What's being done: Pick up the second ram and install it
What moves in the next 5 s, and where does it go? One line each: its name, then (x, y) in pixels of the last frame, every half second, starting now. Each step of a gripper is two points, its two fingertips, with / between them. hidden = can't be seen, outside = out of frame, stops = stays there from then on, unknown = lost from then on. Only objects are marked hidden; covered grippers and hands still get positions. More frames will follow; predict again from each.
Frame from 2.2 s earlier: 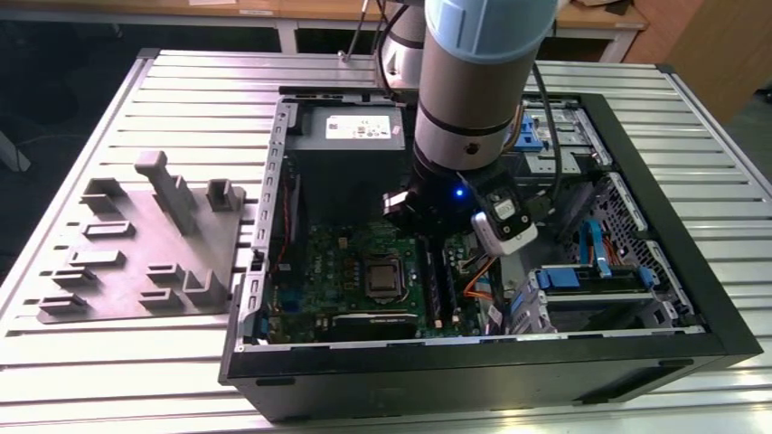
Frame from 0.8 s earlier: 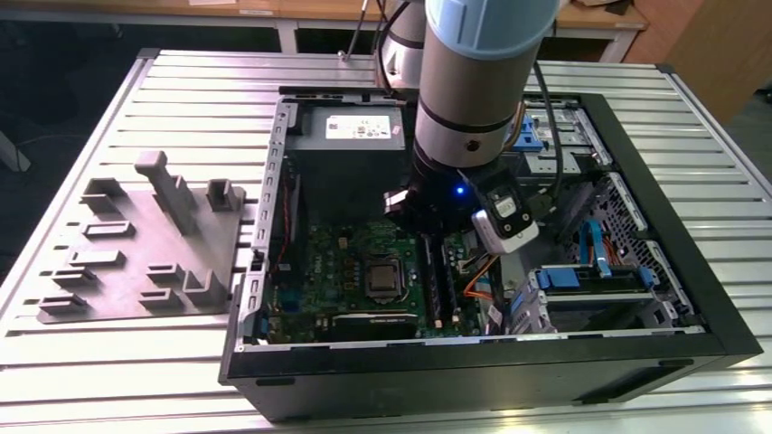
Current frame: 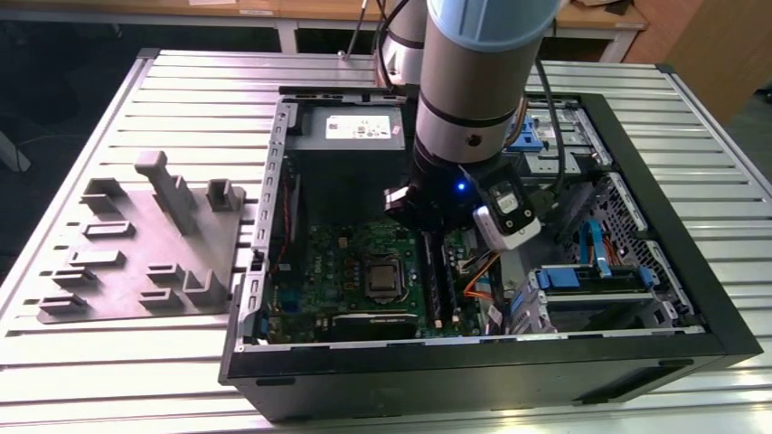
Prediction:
gripper: (438, 247)/(438, 247) (438, 245)/(437, 245) (437, 242)/(437, 242) (436, 237)/(436, 237) (435, 233)/(435, 233) stops

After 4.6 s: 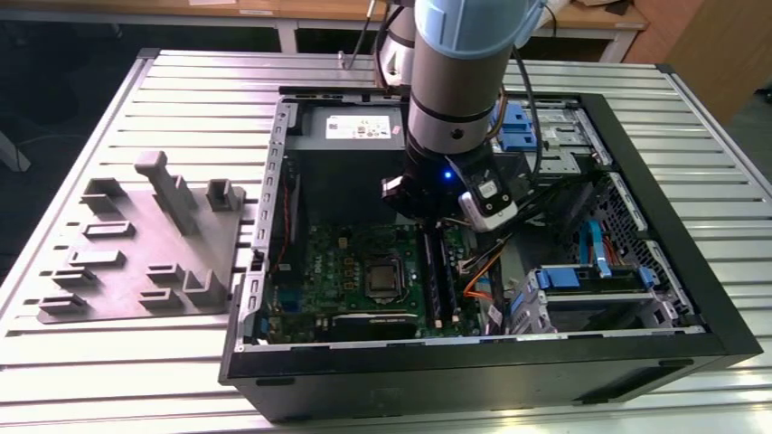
gripper: (431, 232)/(431, 232) (430, 233)/(430, 233) (430, 233)/(430, 233) (430, 234)/(430, 234) (431, 232)/(431, 232) (431, 229)/(431, 229) (432, 231)/(432, 231) (433, 241)/(433, 241) (435, 253)/(435, 253) (437, 265)/(437, 265) (438, 274)/(438, 274)

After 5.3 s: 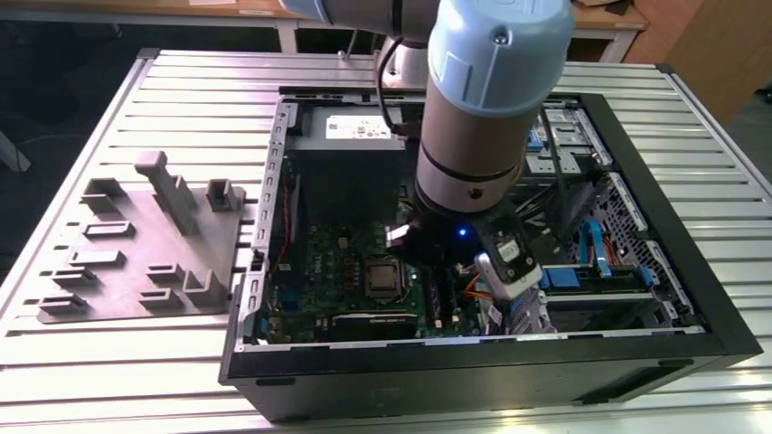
gripper: (439, 278)/(439, 278) (440, 286)/(440, 286) (440, 288)/(440, 288) (441, 291)/(440, 291) stops

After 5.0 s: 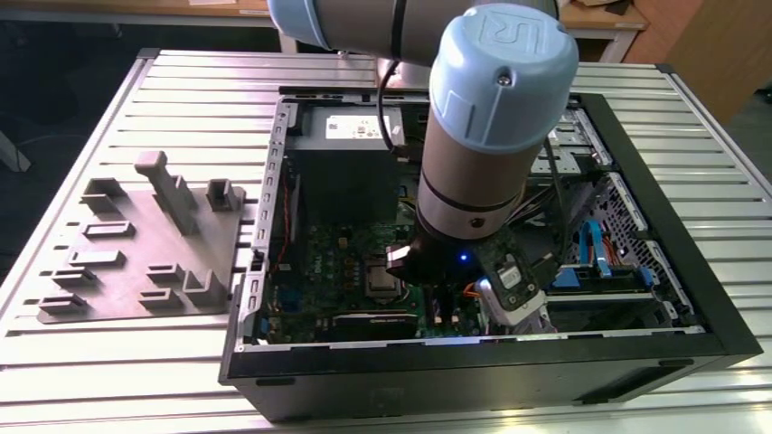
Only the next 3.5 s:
gripper: (439, 296)/(439, 296) (439, 296)/(439, 296) (440, 293)/(440, 293) (442, 287)/(442, 287) (443, 284)/(443, 284) (442, 281)/(442, 281) (441, 272)/(441, 272) (439, 263)/(439, 263)

